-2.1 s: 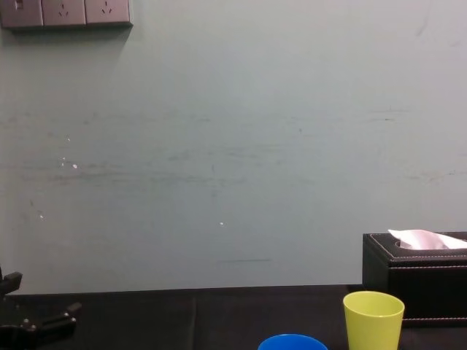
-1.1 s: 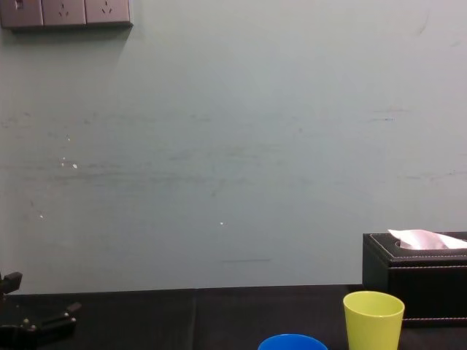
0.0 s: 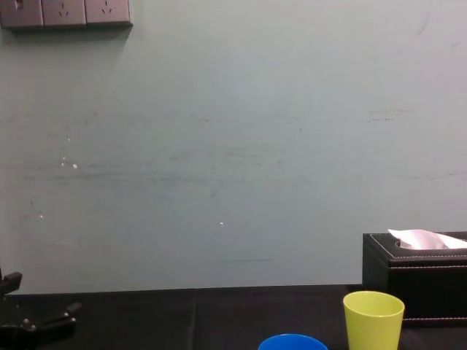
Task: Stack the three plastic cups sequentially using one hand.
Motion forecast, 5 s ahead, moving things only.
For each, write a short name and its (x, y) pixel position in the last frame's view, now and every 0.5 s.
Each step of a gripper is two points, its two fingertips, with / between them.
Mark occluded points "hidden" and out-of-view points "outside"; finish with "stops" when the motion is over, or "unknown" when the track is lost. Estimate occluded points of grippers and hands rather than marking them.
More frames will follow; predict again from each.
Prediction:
purple plastic cup: hidden hidden hidden hidden (435, 338) (411, 306) (383, 282) (333, 288) (305, 293) (296, 298) (291, 303)
right gripper: outside outside outside outside outside outside (345, 271)/(395, 244) (295, 279)/(346, 250) (268, 286)/(318, 255) (260, 292)/(309, 260) (255, 298)/(304, 266)

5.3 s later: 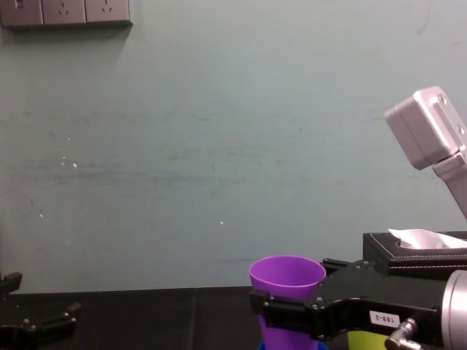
purple plastic cup: (288, 306) (286, 310) (285, 316) (289, 328) (293, 339) stops
right gripper: (252, 301)/(301, 269) (251, 309)/(298, 276) (249, 314)/(296, 281) (246, 315)/(296, 280) (259, 311)/(312, 276) (316, 306)/(369, 274) (381, 323)/(434, 295) (393, 348)/(445, 324) (383, 349)/(435, 331) (371, 349)/(422, 330) (361, 349)/(412, 325)

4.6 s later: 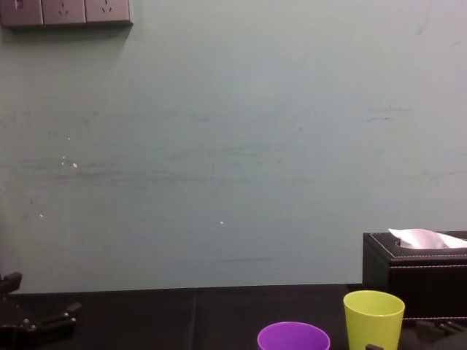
yellow-green plastic cup: (374, 323) (374, 323) (374, 323) (374, 323) (374, 323) (374, 323) (374, 323) (377, 322) (377, 319) (381, 303) (379, 265)
right gripper: (369, 349)/(419, 330) (361, 349)/(411, 325) (357, 346)/(407, 322) (354, 345)/(403, 322) (350, 345)/(399, 322) (343, 341)/(392, 318) (341, 336)/(389, 314) (345, 332)/(386, 314) (346, 327)/(387, 309) (349, 303)/(392, 285) (344, 262)/(390, 246)

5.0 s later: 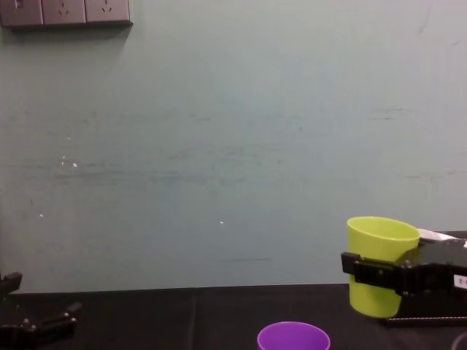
yellow-green plastic cup: (379, 265) (351, 252) (329, 262) (308, 273) (301, 281) (297, 289) (295, 296) (294, 301) (293, 315) (293, 330) (293, 332)
right gripper: (344, 262)/(390, 246) (314, 250)/(363, 232) (291, 262)/(343, 240) (269, 274)/(323, 248) (263, 284)/(316, 256) (258, 292)/(312, 262) (257, 299)/(309, 269) (256, 307)/(307, 276) (254, 310)/(307, 277) (252, 314)/(307, 278) (275, 298)/(330, 266)

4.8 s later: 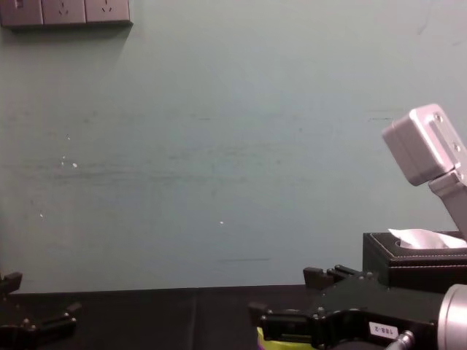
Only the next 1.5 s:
right gripper: (251, 314)/(306, 277) (312, 276)/(366, 250) (380, 286)/(436, 261) (403, 314)/(458, 286)

